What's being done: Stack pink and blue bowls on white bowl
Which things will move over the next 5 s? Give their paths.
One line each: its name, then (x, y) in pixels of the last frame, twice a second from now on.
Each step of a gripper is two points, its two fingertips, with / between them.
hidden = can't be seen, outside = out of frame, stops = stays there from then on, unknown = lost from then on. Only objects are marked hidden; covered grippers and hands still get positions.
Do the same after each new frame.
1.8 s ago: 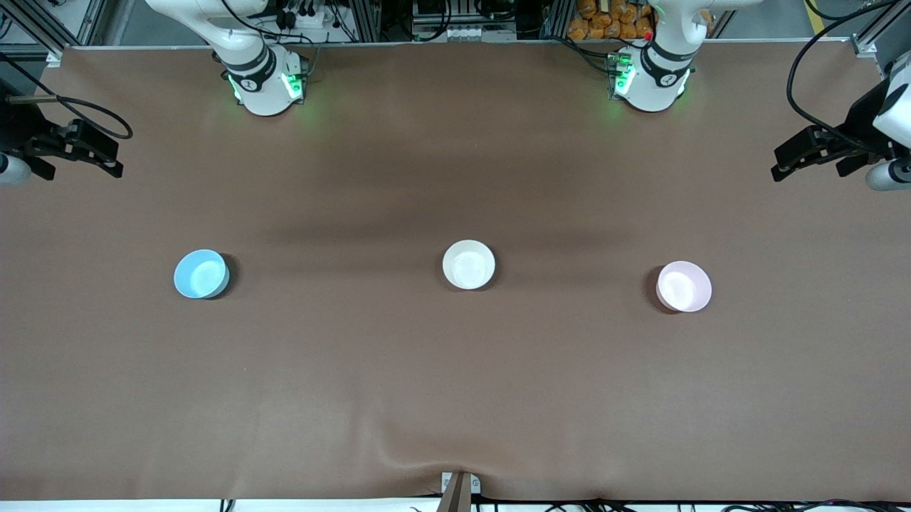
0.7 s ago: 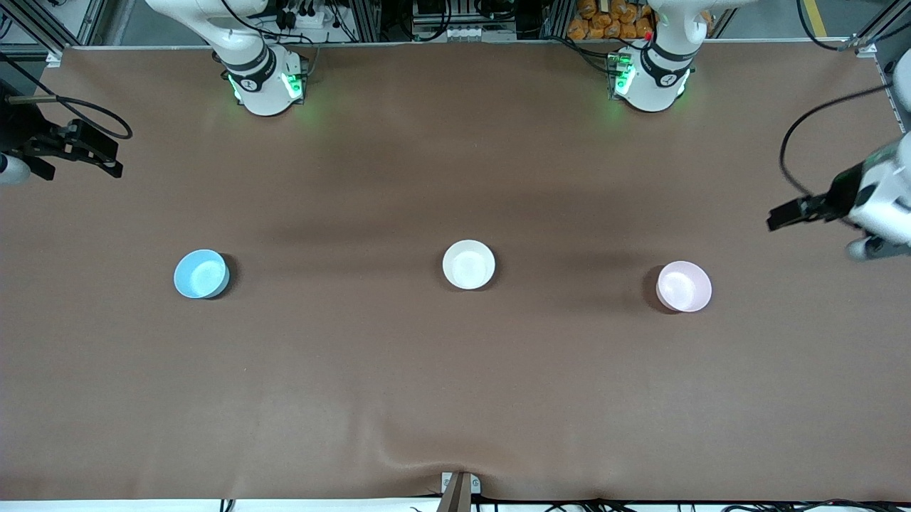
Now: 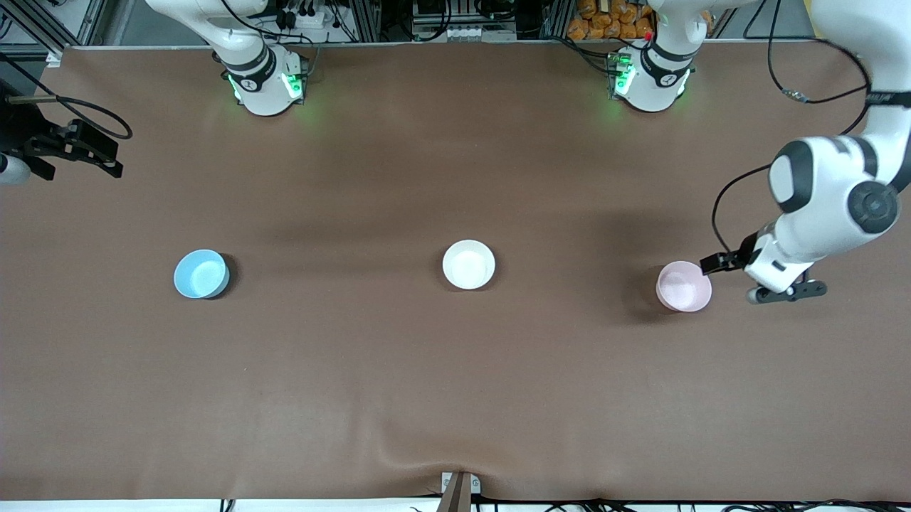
pink bowl: (683, 287) (683, 287) (681, 287) (675, 289) (653, 283) (554, 269) (494, 260) (468, 259) stops
robot's left gripper: (705, 271)/(744, 266) (689, 286)/(723, 282) (690, 285)/(709, 283) (700, 286)/(701, 286) (680, 283)/(681, 283) (577, 266)/(578, 266) (499, 251)/(500, 251) (488, 252)/(489, 252) (500, 272)/(528, 269) (667, 261)/(716, 247) (713, 229)/(768, 216)
robot's right gripper: (56, 174)/(118, 172) (56, 174)/(118, 171) (56, 174)/(118, 171) (56, 174)/(118, 171) (56, 174)/(118, 171) (56, 174)/(118, 171) (56, 174)/(118, 171) (56, 174)/(118, 171) (56, 174)/(118, 171) (57, 188)/(116, 188) (52, 222)/(108, 224)

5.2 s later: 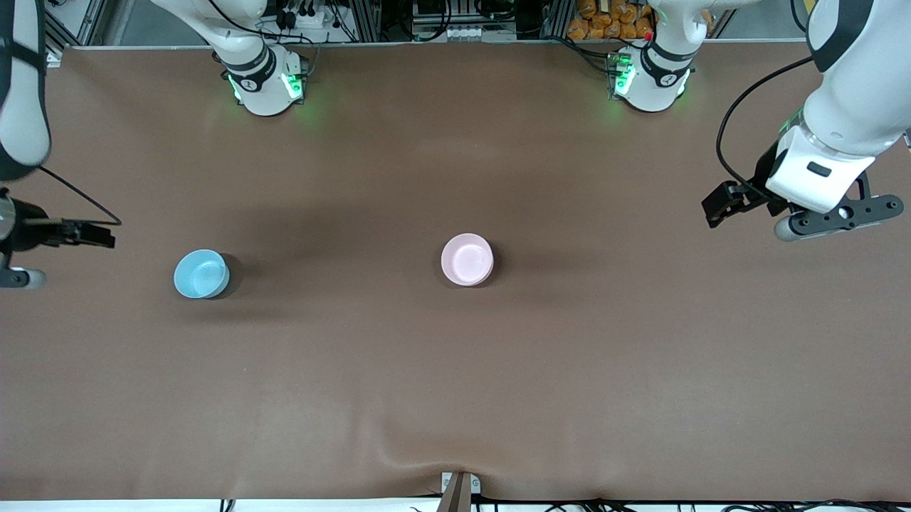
blue bowl: (202, 274) (202, 274) (202, 274) (202, 274) (202, 274) (207, 273) (243, 275) (314, 284) (410, 265) (453, 255) (460, 256)
robot's left gripper: (713, 222)/(768, 211) (751, 206)/(808, 199) (751, 202)/(808, 195) stops
robot's right gripper: (60, 242)/(111, 243) (115, 263)/(151, 262) (137, 276)/(165, 274) (155, 279)/(178, 276) (169, 277)/(182, 275) (178, 275)/(178, 275) (205, 274)/(206, 274) (286, 279)/(287, 279) (388, 253)/(389, 253) (432, 245)/(433, 245) (442, 246)/(443, 246)

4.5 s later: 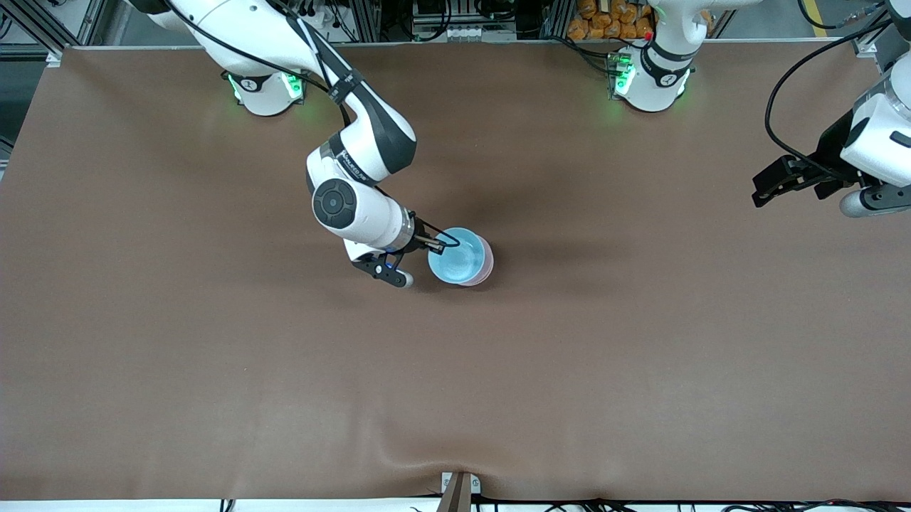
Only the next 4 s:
robot's right gripper: (433, 244)/(434, 245) (443, 246)/(443, 246) (443, 247)/(444, 247) (437, 247)/(452, 253) (382, 286)/(418, 303) (287, 317)/(322, 343) (194, 299)/(237, 314) (76, 231)/(133, 231) (66, 178)/(128, 180)

